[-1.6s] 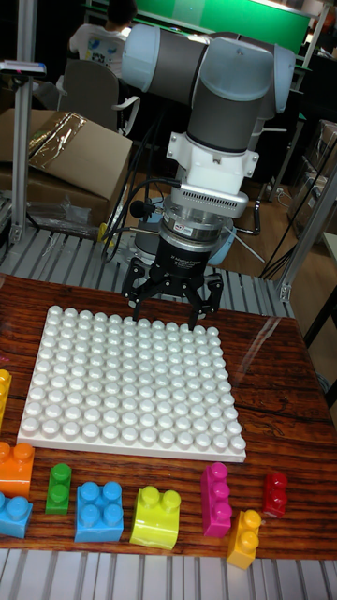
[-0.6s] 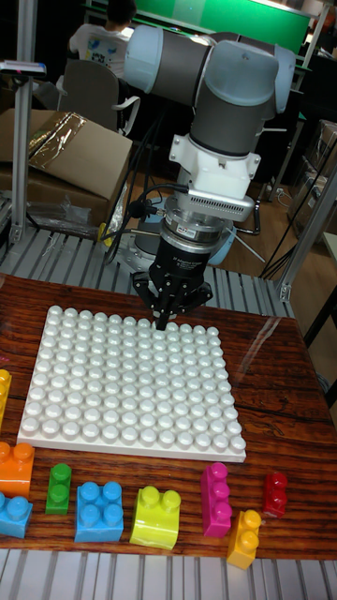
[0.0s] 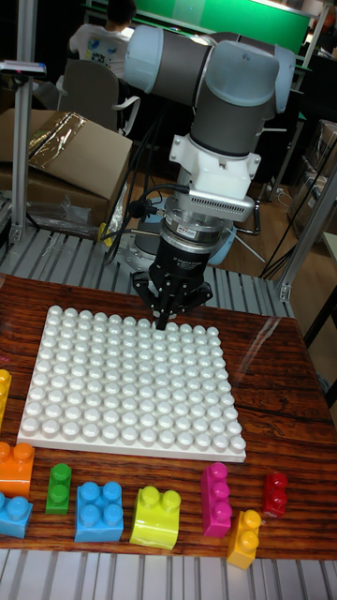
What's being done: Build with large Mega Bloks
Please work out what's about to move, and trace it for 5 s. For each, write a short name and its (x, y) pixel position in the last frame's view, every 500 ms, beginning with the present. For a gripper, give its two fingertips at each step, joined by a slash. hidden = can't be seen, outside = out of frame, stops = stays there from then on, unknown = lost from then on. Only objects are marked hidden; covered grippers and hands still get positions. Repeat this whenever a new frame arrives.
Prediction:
black two-finger gripper: (158, 329)/(163, 330) (158, 329)/(163, 330) (158, 329)/(163, 330) (158, 329)/(163, 330) (158, 329)/(163, 330) (159, 328)/(164, 329) (160, 328)/(164, 329) (160, 328)/(165, 329) (160, 329)/(164, 330) (165, 331)/(169, 331) (168, 330)/(172, 331)

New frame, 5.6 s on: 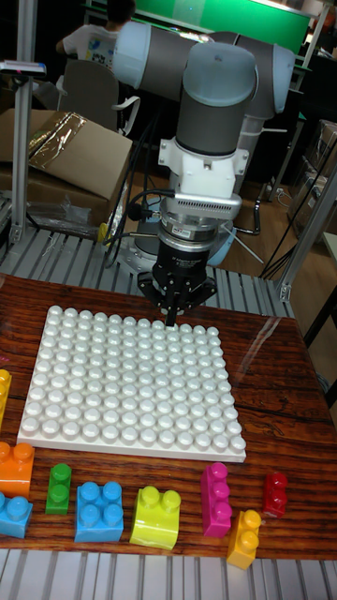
black two-finger gripper: (167, 325)/(172, 326) (157, 319)/(186, 321) (142, 311)/(194, 314) (143, 313)/(193, 316) (143, 313)/(192, 316) (147, 317)/(190, 319) (150, 321)/(187, 323) (154, 325)/(176, 327) (158, 330)/(163, 331) (156, 329)/(161, 330) (154, 328)/(158, 329)

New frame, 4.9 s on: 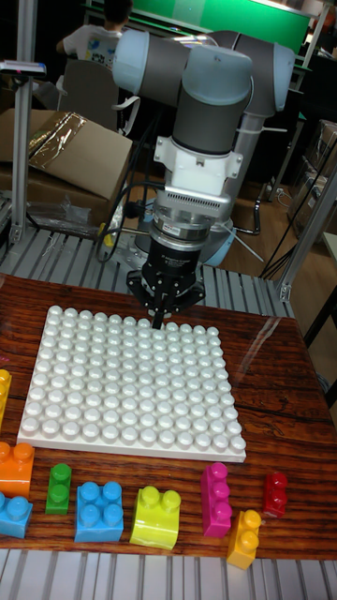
black two-finger gripper: (154, 328)/(158, 329) (151, 333)/(155, 334) (146, 339)/(151, 340) (138, 346)/(142, 347) (124, 357)/(128, 358) (102, 360)/(109, 361) (76, 359)/(88, 360) (50, 357)/(67, 358) (33, 361)/(47, 361) (19, 365)/(28, 366) (7, 369)/(12, 370)

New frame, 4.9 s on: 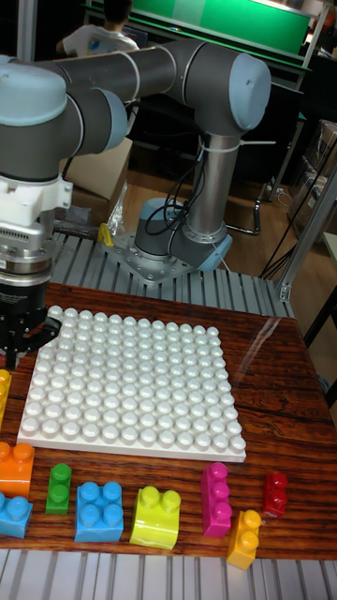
black two-finger gripper: (8, 369)/(13, 370) (5, 371)/(9, 373) (1, 374)/(4, 376) (0, 378)/(3, 380) (0, 385)/(3, 387) (0, 387)/(2, 389) (0, 386)/(1, 388) (0, 387)/(1, 388) (0, 390)/(5, 392) (0, 395)/(8, 397) (0, 396)/(8, 399)

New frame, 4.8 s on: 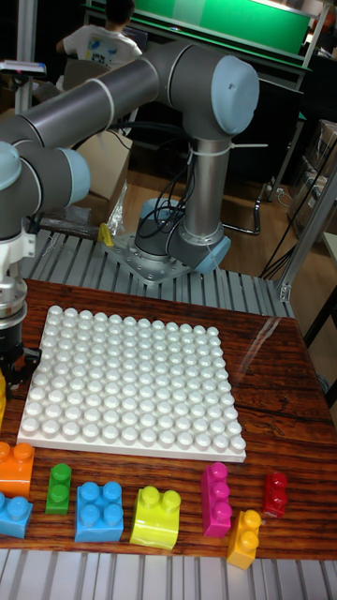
long yellow four-stud block: (0, 401) (0, 399) (0, 398) (0, 391) (9, 385) (20, 380) (30, 375) (40, 378) (48, 383) (54, 386) (53, 388)
black two-finger gripper: (0, 397)/(9, 399) (0, 396)/(7, 398) (0, 394)/(6, 396) (0, 388)/(9, 390) (7, 382)/(20, 384) (16, 377)/(31, 380) (25, 373)/(43, 375) (32, 375)/(52, 378) (40, 380)/(60, 382) (45, 384)/(65, 385) (44, 385)/(64, 387)

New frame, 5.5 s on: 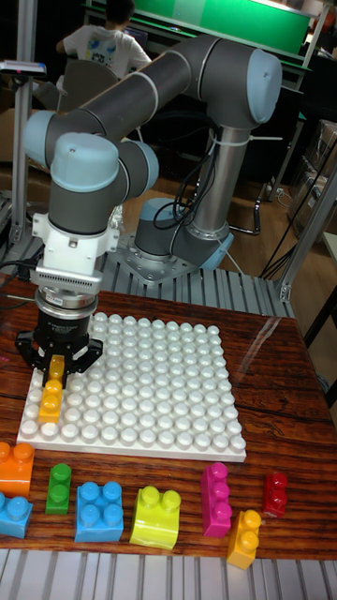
black two-finger gripper: (44, 387)/(64, 389) (44, 387)/(64, 390) (45, 388)/(64, 390) (44, 390)/(63, 392) (44, 392)/(63, 394) (43, 392)/(66, 393) (42, 389)/(65, 390) (39, 382)/(57, 383) (37, 375)/(50, 376) (25, 373)/(33, 374) (18, 372)/(23, 373)

